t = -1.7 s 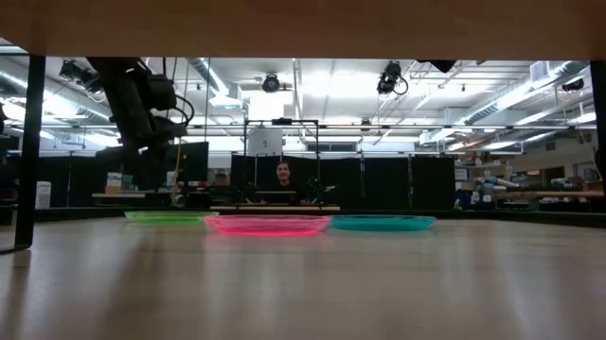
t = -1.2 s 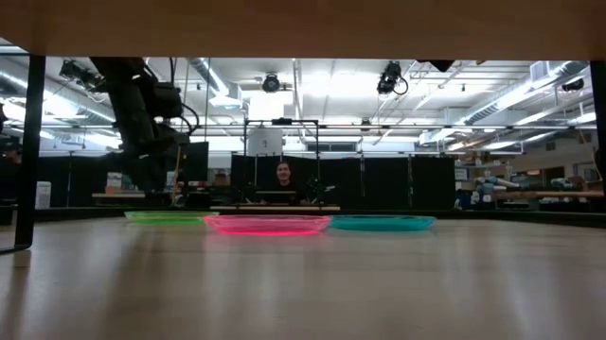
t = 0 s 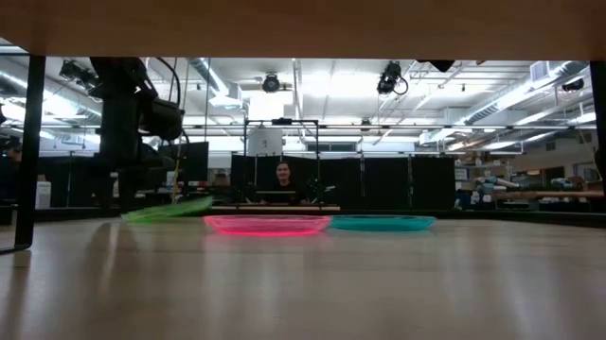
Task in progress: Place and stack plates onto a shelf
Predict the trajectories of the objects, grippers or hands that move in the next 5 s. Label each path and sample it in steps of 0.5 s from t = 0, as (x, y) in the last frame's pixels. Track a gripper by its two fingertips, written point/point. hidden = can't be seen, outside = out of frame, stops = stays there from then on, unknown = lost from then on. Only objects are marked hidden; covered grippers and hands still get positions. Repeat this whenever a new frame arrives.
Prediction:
green plastic plate: (168, 211) (169, 211) (170, 211) (174, 212) (178, 213) (195, 187) (212, 137) hidden hidden hidden hidden
left gripper: (105, 216)/(126, 214) (113, 219)/(129, 216) (121, 221)/(132, 217) (131, 217)/(136, 214) (138, 214)/(143, 211) (155, 184)/(159, 180) (172, 144)/(175, 141) outside outside outside outside

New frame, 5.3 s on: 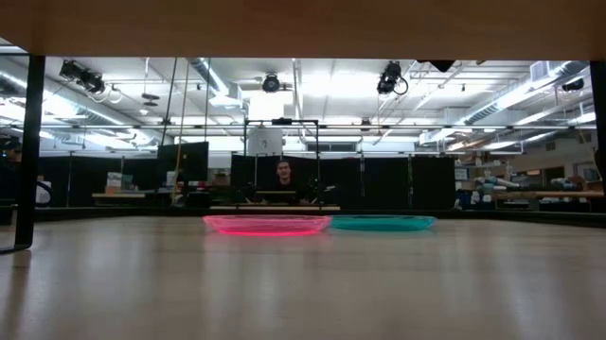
right gripper: (418, 61)/(422, 62) (418, 61)/(422, 62) (418, 61)/(422, 62) (418, 61)/(422, 62) (417, 61)/(422, 62) (417, 61)/(421, 62) (417, 61)/(421, 62) (417, 61)/(421, 62) (410, 68)/(415, 71) (415, 94)/(420, 105) (414, 136)/(420, 148)

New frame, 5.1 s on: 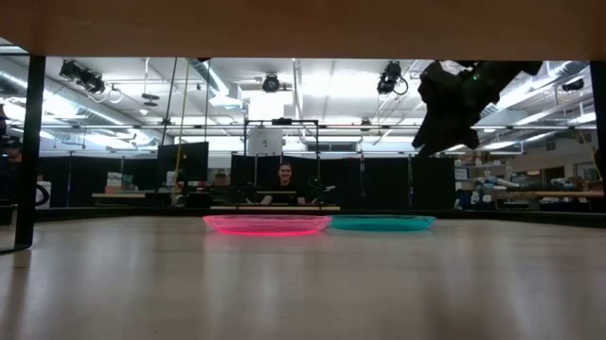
teal plastic plate: (381, 223) (381, 223) (381, 223) (381, 223) (381, 223) (383, 217) (389, 222) (382, 190) hidden hidden hidden
left gripper: outside outside outside outside outside outside (196, 122)/(241, 116) (192, 154)/(242, 145) stops
right gripper: (413, 145)/(419, 157) (420, 183)/(432, 191) (420, 201)/(438, 206) (411, 212)/(436, 214) (404, 216)/(436, 217) (409, 221)/(431, 219) (414, 223)/(423, 222) (404, 192)/(413, 194) outside outside outside

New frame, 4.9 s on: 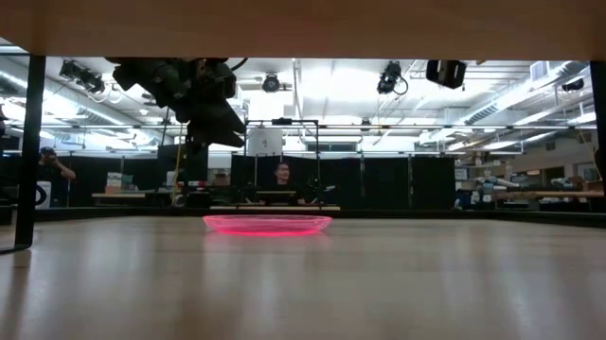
left gripper: (192, 154)/(242, 145) (192, 154)/(242, 145) (192, 154)/(242, 145) (192, 154)/(242, 145) (192, 154)/(242, 145) (193, 154)/(243, 145) (194, 154)/(243, 145) (194, 154)/(243, 145) (192, 156)/(243, 148) (183, 166)/(238, 159) (173, 192)/(229, 191)

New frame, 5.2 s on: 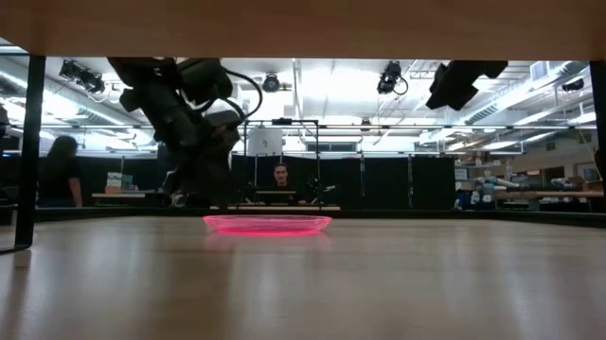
pink plastic plate: (267, 225) (267, 225) (267, 225) (270, 225) (273, 212) (276, 191) (278, 174) hidden hidden hidden hidden
left gripper: (168, 206)/(224, 210) (167, 209)/(227, 216) (174, 211)/(230, 218) (203, 217)/(231, 219) (221, 209)/(235, 208) (229, 191)/(239, 189) (235, 177)/(242, 174) outside outside outside outside
right gripper: (426, 105)/(432, 109) (425, 121)/(431, 125) (425, 125)/(431, 128) (425, 124)/(430, 128) (424, 124)/(430, 127) (424, 124)/(430, 127) (424, 123)/(429, 127) (421, 121)/(426, 125) (419, 119)/(423, 123) stops

